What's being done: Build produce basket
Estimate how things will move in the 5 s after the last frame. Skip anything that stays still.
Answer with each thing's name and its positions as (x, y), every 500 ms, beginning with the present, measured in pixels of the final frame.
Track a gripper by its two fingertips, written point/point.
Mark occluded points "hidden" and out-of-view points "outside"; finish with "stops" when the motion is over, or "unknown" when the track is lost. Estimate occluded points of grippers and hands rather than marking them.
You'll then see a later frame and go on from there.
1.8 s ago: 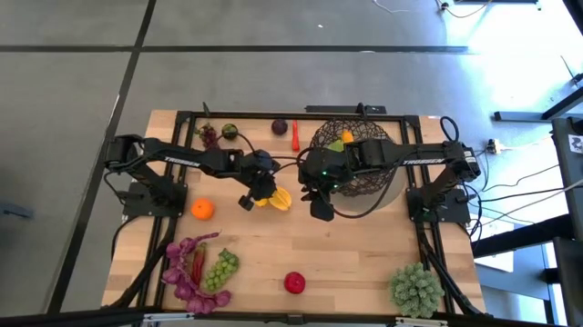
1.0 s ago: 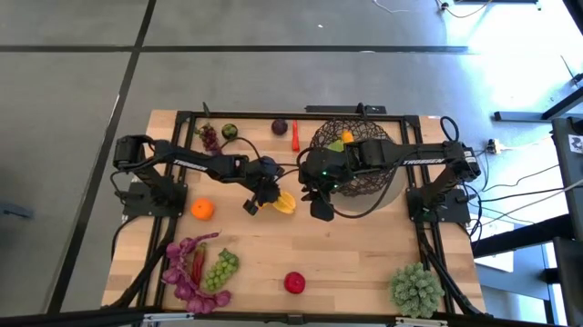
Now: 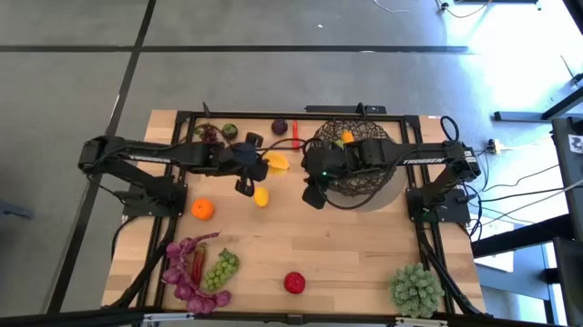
yellow starfruit: (275, 162) (274, 162) (273, 162) (273, 163) (273, 163) (273, 163) (273, 162) (280, 155) (308, 144) (333, 159) (328, 163)
robot's left gripper: (269, 163)/(269, 163) (266, 161)/(266, 161) (270, 162)/(270, 162) (270, 162)/(270, 162) (270, 162)/(270, 162) (270, 161)/(270, 163) (271, 159)/(270, 164) (262, 151)/(263, 156) (254, 143)/(256, 148) stops
robot's right gripper: (304, 179)/(307, 173) (289, 161)/(293, 156) (284, 165)/(288, 161) (284, 160)/(288, 156) (281, 166)/(285, 162) (282, 165)/(282, 164) (282, 163)/(282, 163) (287, 158)/(287, 157) (326, 142)/(326, 142) (341, 163)/(341, 163) (333, 165)/(333, 165)

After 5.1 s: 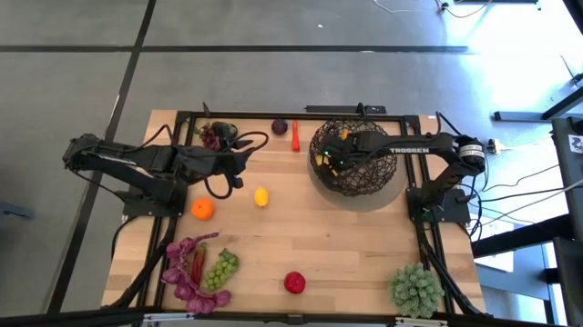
robot's left gripper: (254, 140)/(255, 145) (254, 139)/(255, 145) (254, 139)/(255, 145) (252, 140)/(254, 146) (240, 154)/(243, 160) (225, 181)/(227, 185) (225, 173)/(228, 177) (230, 149)/(234, 151) (227, 134)/(231, 136) (228, 128)/(232, 129) (225, 124)/(229, 126)
robot's right gripper: (334, 165)/(334, 165) (331, 169)/(334, 167) (329, 169)/(336, 164) (323, 161)/(329, 156) (305, 156)/(310, 149) (291, 177)/(294, 169) (284, 177)/(286, 169) stops

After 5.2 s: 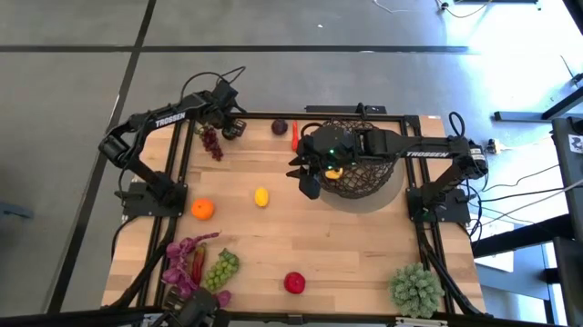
dark mangosteen with green cap: (230, 132) (230, 132) (230, 132) (235, 133) (248, 135) (275, 139) (307, 151) (326, 170) (331, 178) (333, 180) (335, 180)
robot's left gripper: (227, 124)/(231, 126) (228, 127)/(232, 129) (229, 127)/(230, 128) (233, 131)/(233, 131) (246, 137)/(246, 137) (272, 130)/(272, 130) (305, 145)/(305, 145) (325, 169)/(325, 169) (332, 176)/(332, 176) (331, 177)/(331, 177) (330, 172)/(329, 176)
robot's right gripper: (287, 174)/(289, 165) (287, 170)/(290, 160) (287, 170)/(290, 160) (288, 170)/(291, 161) (296, 170)/(298, 160) (321, 157)/(326, 148) (350, 147)/(358, 140) stops

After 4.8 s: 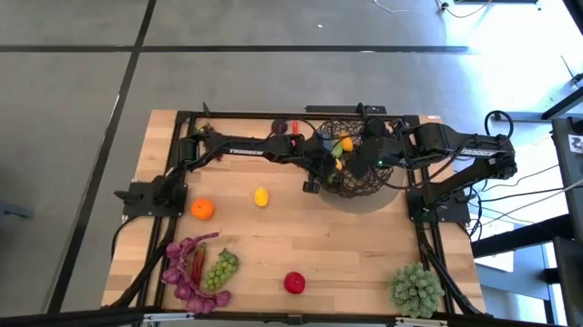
robot's left gripper: (330, 172)/(329, 174) (327, 161)/(326, 165) (295, 153)/(296, 157) (265, 151)/(266, 155) (239, 149)/(241, 154) (227, 152)/(228, 156) (221, 158)/(222, 163) (225, 176)/(225, 181) (228, 192)/(227, 197) (227, 200)/(225, 205) (228, 201)/(227, 206)
robot's right gripper: (354, 146)/(362, 140) (354, 146)/(361, 139) (351, 156)/(358, 148) (327, 174)/(332, 165) (317, 226)/(319, 218) (310, 253)/(312, 243) (313, 254)/(312, 241) (309, 243)/(311, 229) (308, 266)/(303, 250) (304, 276)/(300, 260) (301, 287)/(299, 271)

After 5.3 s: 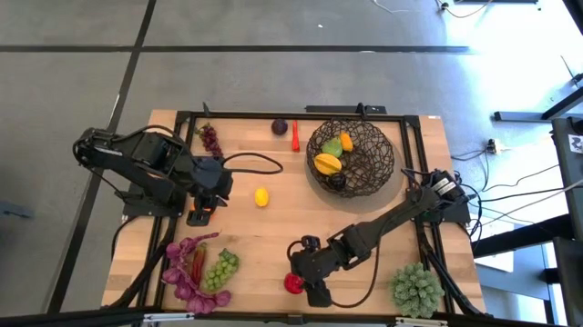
robot's right gripper: (300, 289)/(298, 273) (299, 290)/(298, 274) (297, 287)/(297, 272) (290, 279)/(294, 265) (291, 281)/(298, 259) (298, 292)/(300, 268) (301, 292)/(300, 268) (299, 295)/(297, 271) (295, 295)/(292, 271) (292, 291)/(291, 270) (287, 285)/(290, 268)

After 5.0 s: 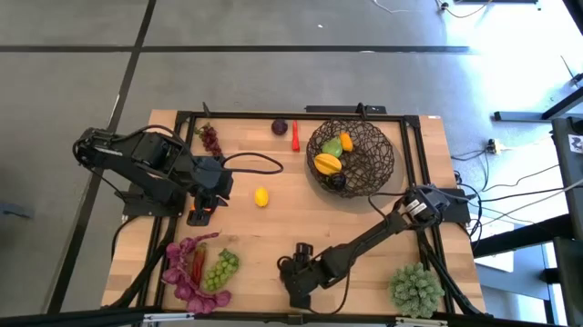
robot's left gripper: (229, 200)/(228, 205) (228, 200)/(227, 205) (228, 200)/(227, 205) (238, 174)/(238, 179) (241, 142)/(242, 147) (251, 133)/(251, 138) (254, 133)/(254, 138) (255, 133)/(255, 137) (254, 133)/(255, 137) (253, 133)/(254, 137) (229, 142)/(231, 146)
robot's right gripper: (287, 285)/(290, 268) (285, 253)/(294, 237) (297, 210)/(311, 198) (303, 156)/(316, 144) (328, 135)/(340, 124) (353, 151)/(366, 144) (343, 160)/(355, 153) (342, 166)/(354, 160) (338, 168)/(354, 158) (338, 163)/(355, 153) (332, 152)/(349, 139)

